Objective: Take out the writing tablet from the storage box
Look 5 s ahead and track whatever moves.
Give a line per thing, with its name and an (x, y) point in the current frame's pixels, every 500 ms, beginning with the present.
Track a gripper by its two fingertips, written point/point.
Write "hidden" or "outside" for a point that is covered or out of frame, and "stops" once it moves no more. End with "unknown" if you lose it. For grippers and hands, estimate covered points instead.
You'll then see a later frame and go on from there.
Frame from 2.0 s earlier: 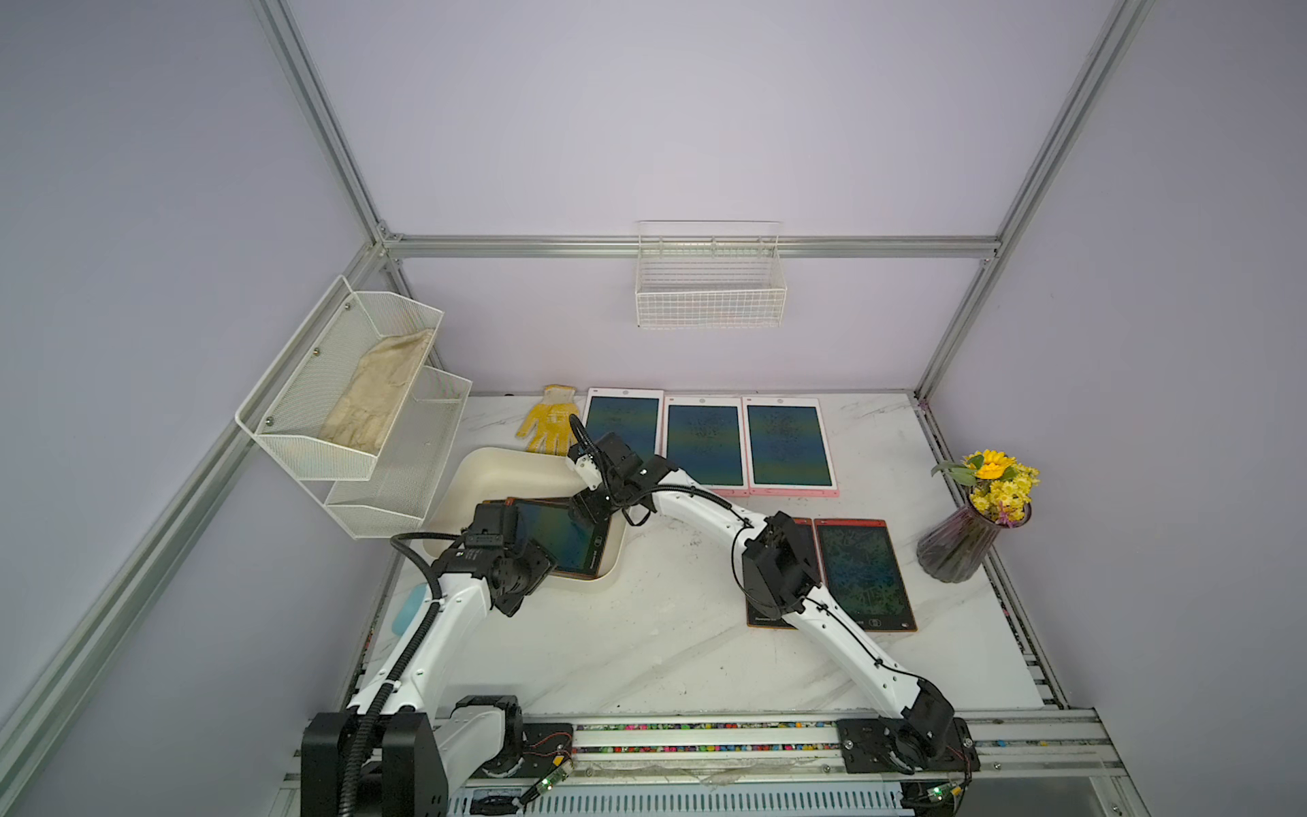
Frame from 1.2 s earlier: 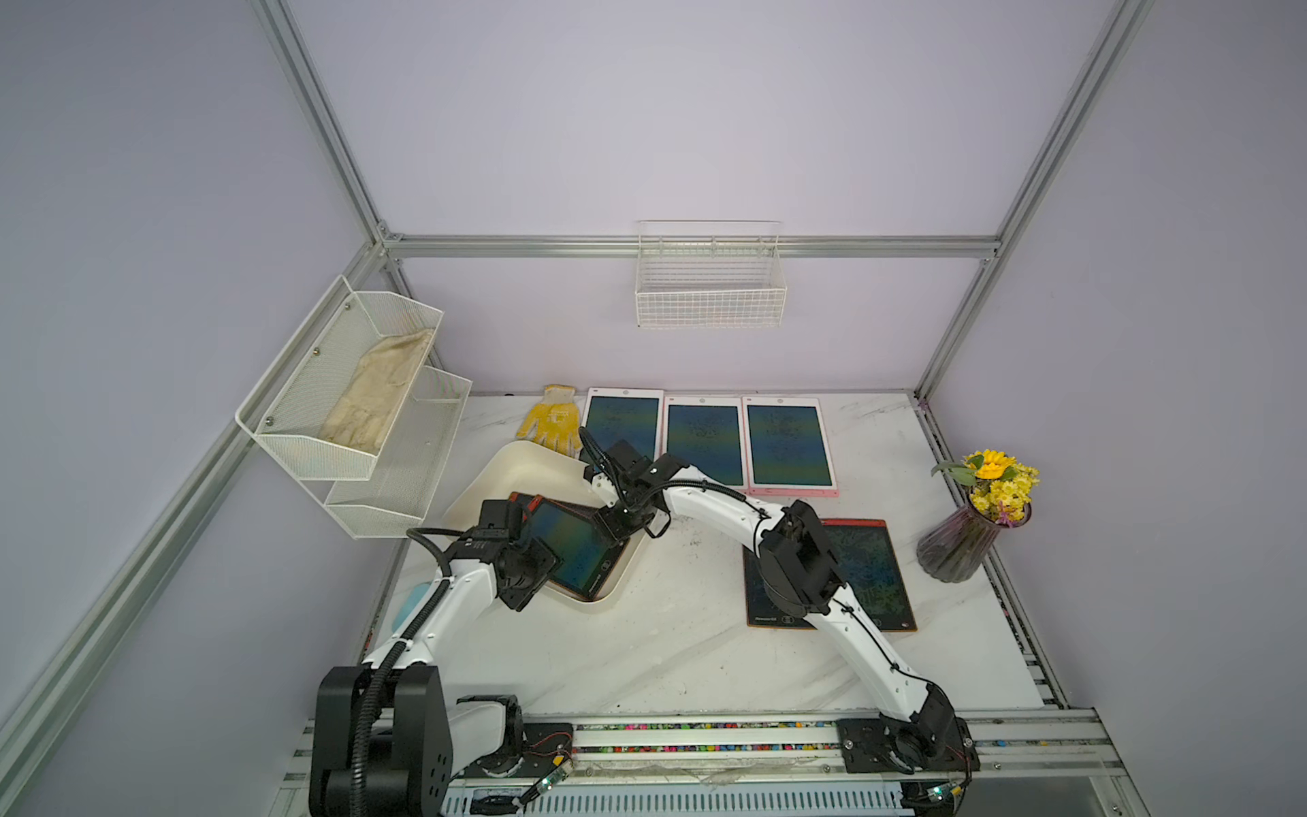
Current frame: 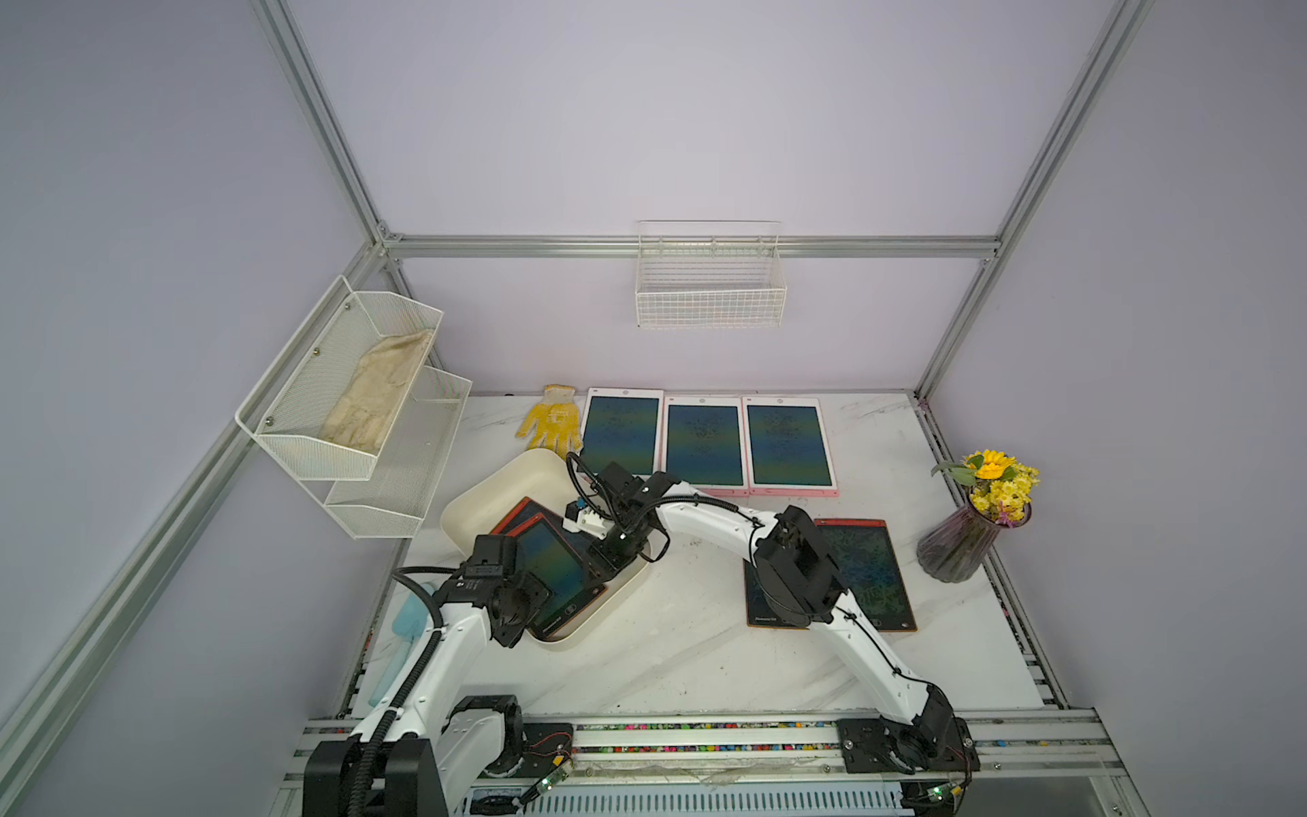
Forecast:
red writing tablet with green screen: (547, 572) (544, 570) (540, 568) (530, 566) (519, 550) (532, 526) (565, 500) (598, 475) (617, 460) (627, 453) (627, 453)
robot's left gripper: (524, 624)/(547, 596) (524, 626)/(547, 598) (524, 625)/(546, 597) (523, 620)/(546, 591) (515, 614)/(541, 583) (507, 596)/(536, 562) (526, 573)/(559, 538) (541, 541)/(574, 512) (585, 505)/(614, 485) (596, 476)/(620, 465) (613, 476)/(627, 469)
robot's right gripper: (583, 587)/(595, 578) (580, 584)/(588, 577) (574, 578)/(581, 573) (564, 568)/(567, 566) (557, 561)/(559, 559) (573, 528)/(575, 527) (598, 483)/(600, 482) (641, 486)/(643, 486) (675, 469)/(675, 469) stops

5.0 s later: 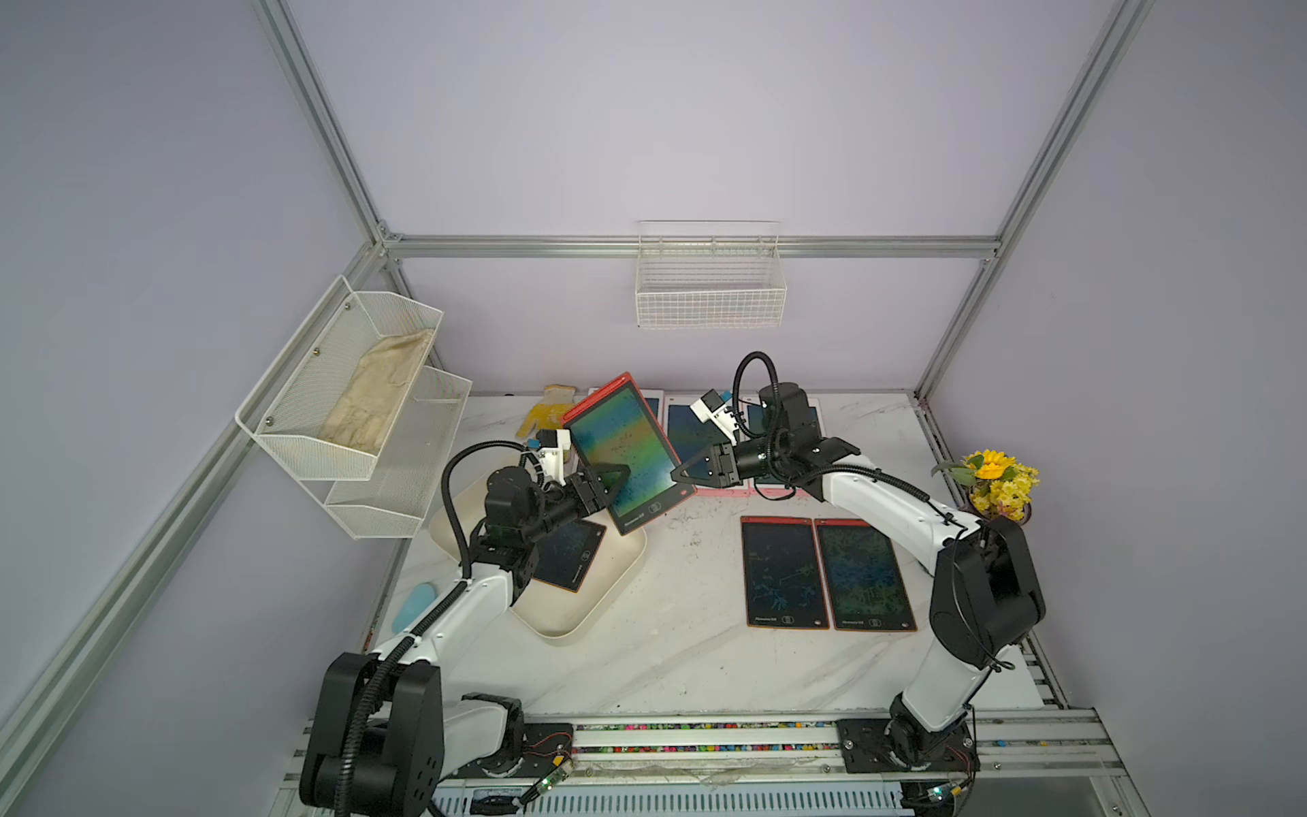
red writing tablet with green screen: (627, 453) (637, 443) (658, 437) (666, 444) (677, 463) (691, 513) (699, 548) (704, 558) stops
robot's left gripper: (614, 476)/(627, 470) (626, 470)/(632, 468) (646, 459)/(647, 459) (657, 462)/(658, 461) (660, 467)/(660, 467) (687, 528)/(688, 528) (689, 560)/(690, 559) (684, 564)/(694, 560) (681, 561)/(700, 554) (674, 556)/(699, 548) (661, 559)/(689, 552)
robot's right gripper: (673, 475)/(674, 475) (682, 468)/(683, 468) (690, 461)/(693, 461) (692, 456)/(701, 458) (720, 444)/(734, 447) (746, 432)/(762, 436) (750, 441)/(766, 445) (750, 444)/(766, 448) stops

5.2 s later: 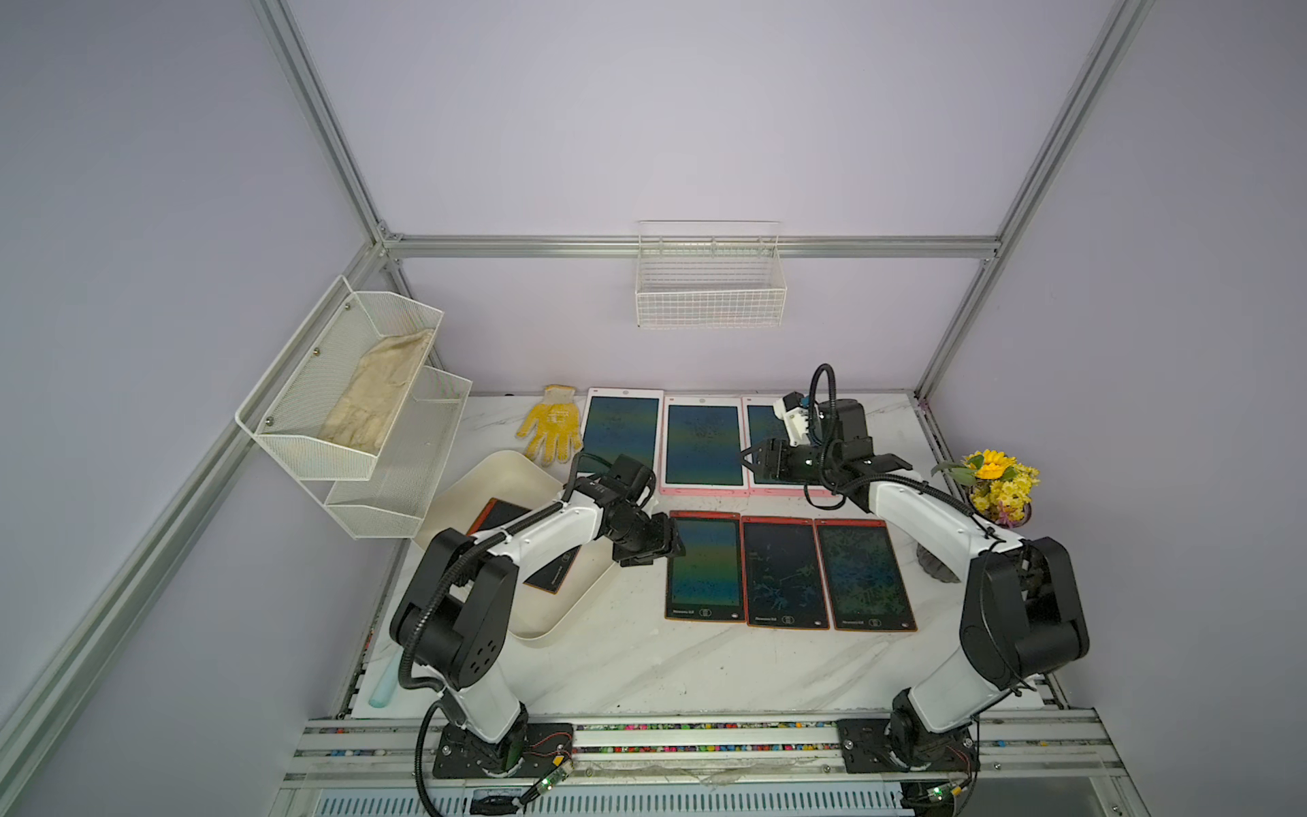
red writing tablet with dark screen: (525, 545) (528, 546) (531, 547) (530, 547) (523, 557) (515, 586) (518, 586) (527, 579) (529, 580) (544, 580) (559, 577)
cream storage box: (519, 545) (520, 545) (521, 545) (521, 547) (511, 561) (504, 586) (506, 586) (513, 582) (519, 583) (534, 584) (546, 584)
robot's left gripper: (655, 560)/(685, 553) (593, 556)/(627, 543) (499, 591)/(537, 560) (500, 600)/(536, 571) (513, 595)/(548, 570) (515, 595)/(551, 571) (489, 607)/(527, 580) (470, 605)/(505, 569) (483, 610)/(514, 576) (494, 606)/(526, 574) (512, 618)/(548, 591)
robot's right gripper: (739, 457)/(757, 460) (638, 477)/(656, 471) (584, 505)/(602, 495) (576, 512)/(588, 506) (586, 546)/(589, 545) (571, 579)/(589, 574) (559, 527)/(577, 521) (556, 529)/(566, 524) (563, 527)/(566, 526) (580, 525)/(582, 525) (603, 523)/(606, 523)

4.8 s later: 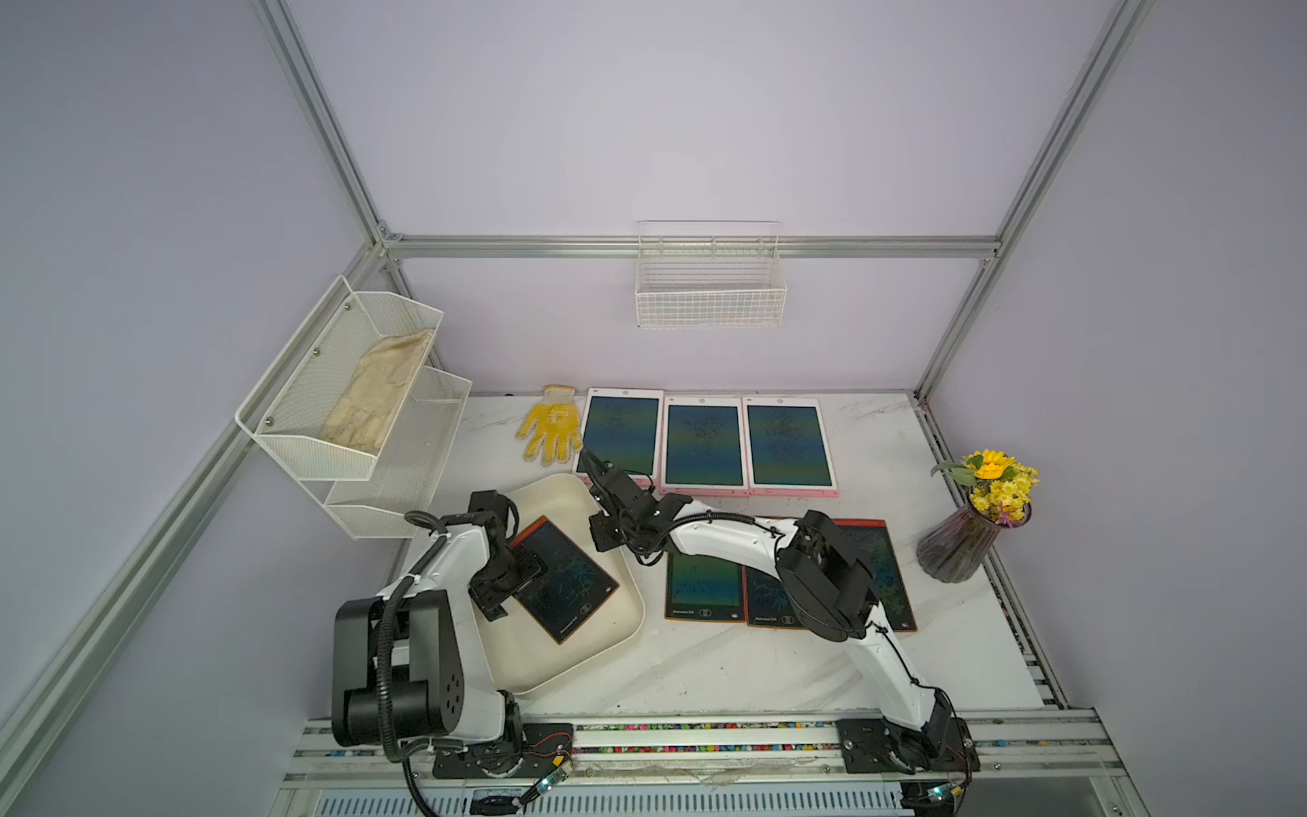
red writing tablet with dark screen: (558, 578) (562, 576) (573, 564) (574, 559) (572, 554) (573, 549) (575, 544) (577, 541) (578, 539) (564, 541) (565, 548)
robot's left gripper: (508, 611)/(543, 583) (514, 611)/(549, 585) (534, 577)/(565, 552) (538, 573)/(565, 549) (536, 564)/(558, 545) (539, 555)/(554, 541) (541, 549)/(553, 537) (541, 545)/(552, 535) (544, 542)/(553, 533) (557, 530)/(565, 523) (557, 536)/(562, 532)

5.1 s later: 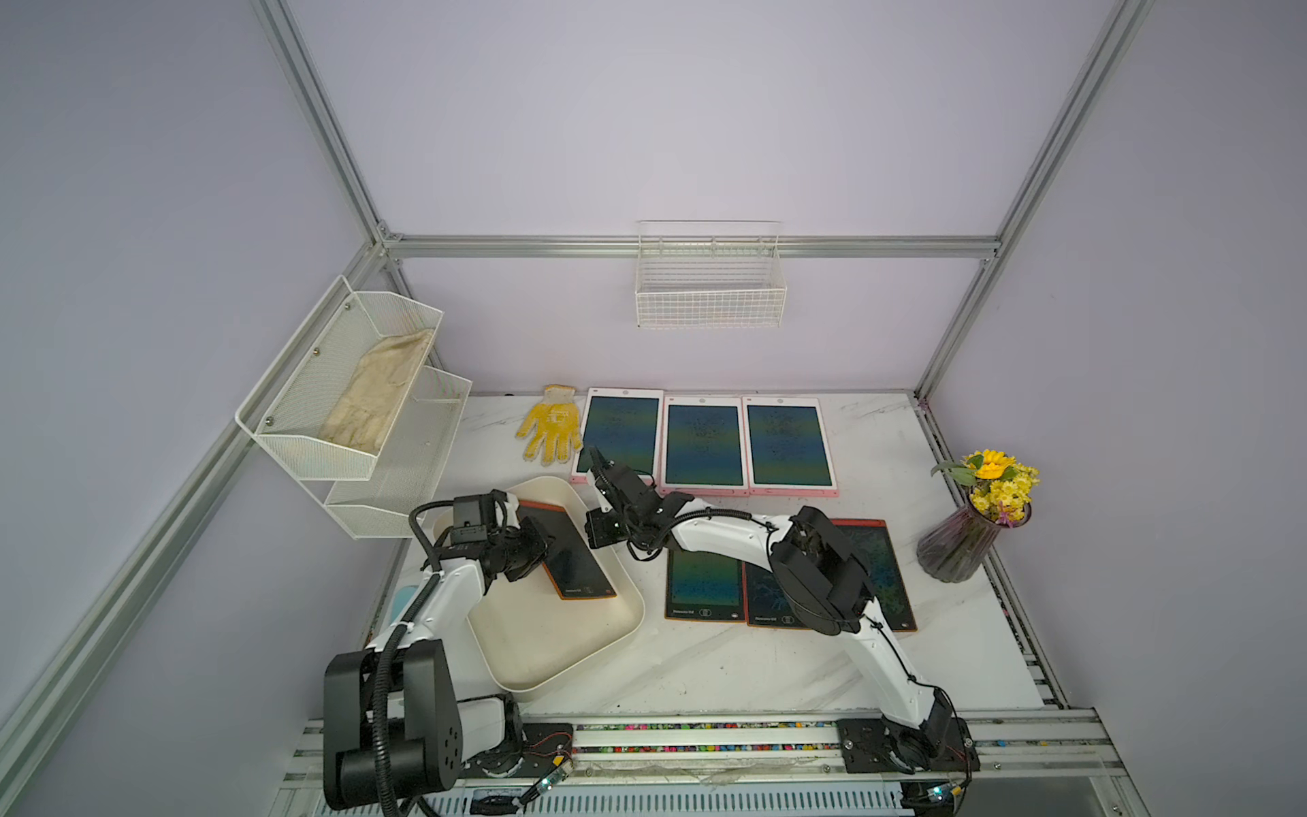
red writing tablet with dark screen: (566, 549) (560, 554) (552, 545) (547, 541) (549, 530) (545, 513) (537, 504) (549, 502) (595, 494) (632, 495) (648, 498)
cream storage box: (543, 584) (539, 578) (535, 568) (529, 566) (530, 566) (521, 574) (496, 580) stops
robot's left gripper: (557, 542)/(561, 539) (553, 546)/(554, 545) (545, 531)/(545, 530) (542, 532)/(543, 532) (536, 519)/(537, 518) (541, 501)/(542, 500) (535, 493)/(536, 492) (543, 490)/(544, 489) (591, 484)/(593, 483) (626, 486)/(627, 486) (648, 490)/(650, 489)
robot's right gripper: (584, 529)/(587, 528) (590, 525)/(592, 525) (586, 509)/(590, 509) (574, 502)/(588, 504) (595, 512)/(607, 514) (589, 541)/(599, 542) (568, 564)/(578, 564) (592, 536)/(605, 538) (671, 488)/(686, 492) (684, 498)/(696, 500) (684, 503)/(695, 503)

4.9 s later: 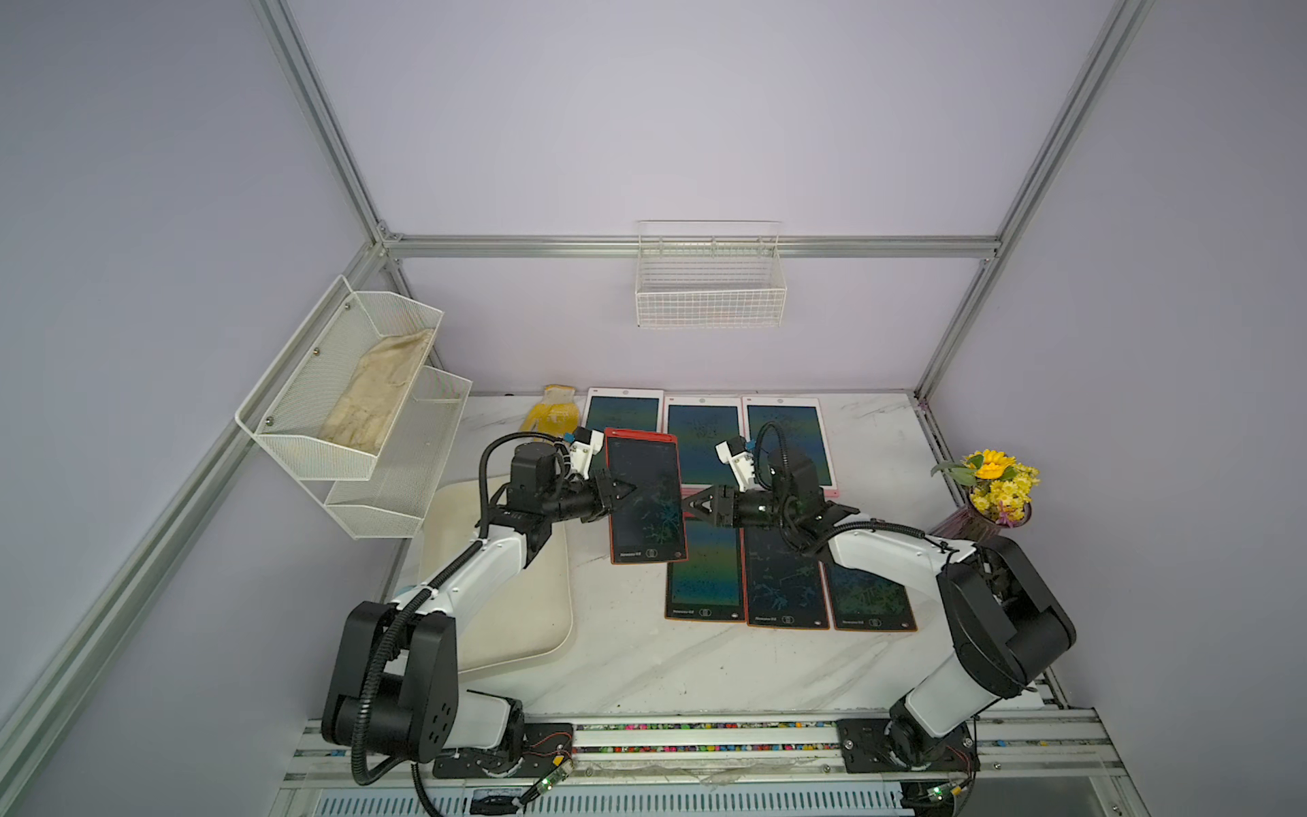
red writing tablet with dark screen: (645, 496) (658, 507) (660, 511) (667, 500) (672, 498) (667, 507) (655, 523) (642, 538) (627, 551) (617, 564) (617, 566)
robot's left gripper: (641, 487)/(643, 486) (653, 497)/(655, 496) (655, 499)/(656, 498) (660, 483)/(661, 482) (670, 489)/(671, 488) (669, 502)/(678, 494) (628, 511)/(647, 499) (564, 507)/(592, 490) (519, 517)/(555, 494) (504, 528)/(545, 501) (498, 532)/(541, 504)
robot's right gripper: (684, 503)/(695, 504) (685, 503)/(697, 504) (695, 499)/(706, 500) (692, 505)/(701, 505) (698, 505)/(702, 506) (698, 505)/(699, 505) (690, 512)/(691, 512) (663, 536)/(665, 537) (649, 553)/(650, 554) (639, 556)/(645, 562) (629, 546)/(651, 562)

